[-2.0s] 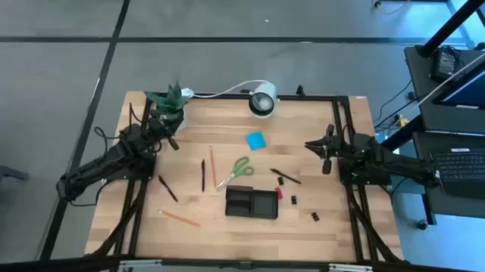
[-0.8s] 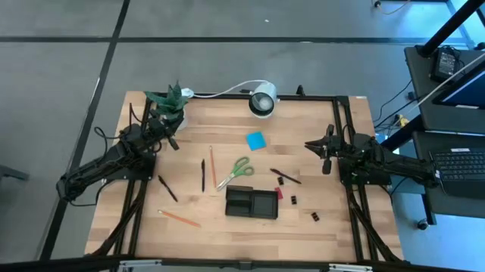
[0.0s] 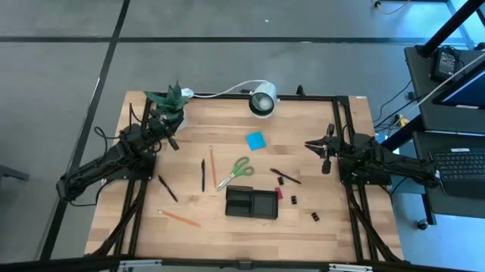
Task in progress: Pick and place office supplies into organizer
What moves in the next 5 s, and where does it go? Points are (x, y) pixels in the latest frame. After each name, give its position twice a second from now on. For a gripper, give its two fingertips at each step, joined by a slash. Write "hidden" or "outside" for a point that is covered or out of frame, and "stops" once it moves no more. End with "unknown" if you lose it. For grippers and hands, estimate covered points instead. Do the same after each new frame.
robot's left gripper: (184, 118)/(184, 118) (184, 118)/(184, 118) (184, 118)/(184, 118) (184, 118)/(184, 118) (184, 117)/(187, 122) (186, 121)/(188, 128) (199, 126)/(201, 134) (209, 130)/(213, 137) (197, 149)/(203, 154) (194, 159)/(200, 162) (200, 160)/(207, 162)

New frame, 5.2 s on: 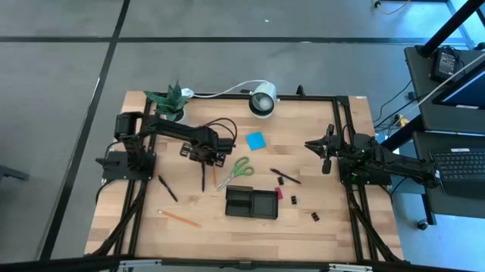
robot's left gripper: (200, 161)/(206, 163) (202, 164)/(208, 166) (205, 167)/(208, 168) (206, 166)/(208, 167) (206, 167)/(207, 167) (208, 164)/(209, 165) (204, 157)/(205, 158) (190, 162)/(196, 165) (195, 164)/(202, 167) stops

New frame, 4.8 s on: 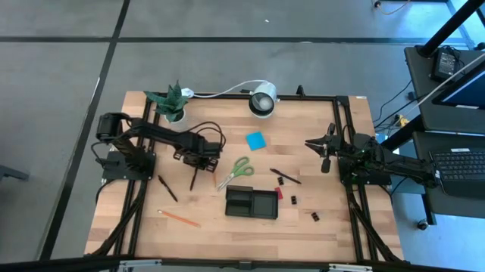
black pen: (196, 175) (195, 174) (199, 173) (218, 170) (244, 170) (252, 184) (251, 190) (250, 192) (245, 191) (242, 191) (241, 192)
robot's left gripper: (195, 165)/(200, 167) (197, 165)/(199, 165) (200, 164)/(201, 165) (230, 151)/(230, 152) (249, 164)/(249, 165) (255, 179)/(255, 180) (256, 185)/(256, 186) (255, 186)/(255, 187) (252, 185)/(252, 186) (252, 183)/(252, 187) (249, 179)/(248, 186)

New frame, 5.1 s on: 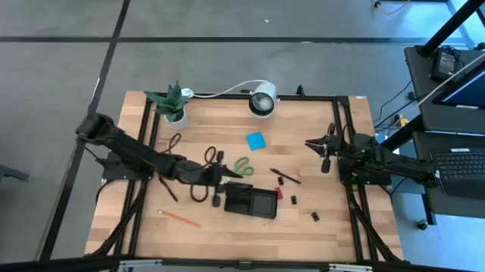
black pen: (240, 192) (240, 192) (240, 192) (240, 192) (240, 192) (243, 192) (251, 194) (255, 195) stops
orange pencil: (179, 218) (179, 218) (179, 218) (179, 218) (179, 218) (188, 218) (211, 216) (218, 219) stops
black desk organizer: (251, 200) (251, 200) (251, 200) (251, 200) (251, 200) (254, 201) (262, 202) (267, 203) stops
red eraser: (278, 193) (278, 193) (278, 193) (278, 193) (278, 193) (281, 193) (287, 191) stops
robot's left gripper: (243, 178)/(243, 184) (188, 196)/(188, 201) (163, 201)/(162, 207) (160, 210)/(160, 215) (159, 209)/(159, 215) (162, 214)/(162, 218) (193, 219)/(193, 219) (200, 221)/(200, 221) (200, 221)/(200, 221) (197, 220)/(198, 220) (194, 223)/(194, 223)
robot's right gripper: (305, 143)/(306, 141) (305, 143)/(306, 141) (305, 143)/(306, 141) (305, 143)/(306, 141) (305, 143)/(306, 141) (305, 143)/(306, 141) (305, 143)/(306, 141) (305, 143)/(306, 141) (306, 144)/(306, 142) (304, 155)/(303, 153) (295, 160)/(294, 157)

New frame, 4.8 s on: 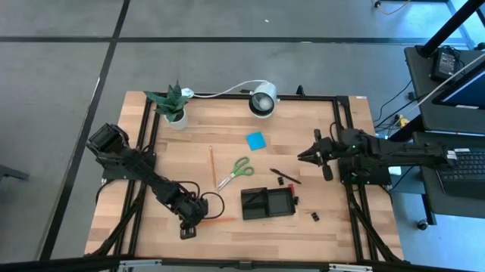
robot's left gripper: (193, 223)/(193, 223) (198, 219)/(198, 219) (203, 217)/(203, 217) (201, 221)/(201, 221) (199, 224)/(199, 224) (200, 223)/(200, 223) stops
robot's right gripper: (298, 159)/(297, 157) (292, 159)/(291, 157) (289, 157)/(288, 155) (266, 175)/(266, 172) (256, 204)/(255, 202) (252, 231)/(251, 228) (243, 255)/(242, 252) (240, 244)/(240, 241) (238, 241)/(239, 236) (240, 241)/(241, 232) (243, 235)/(244, 229)

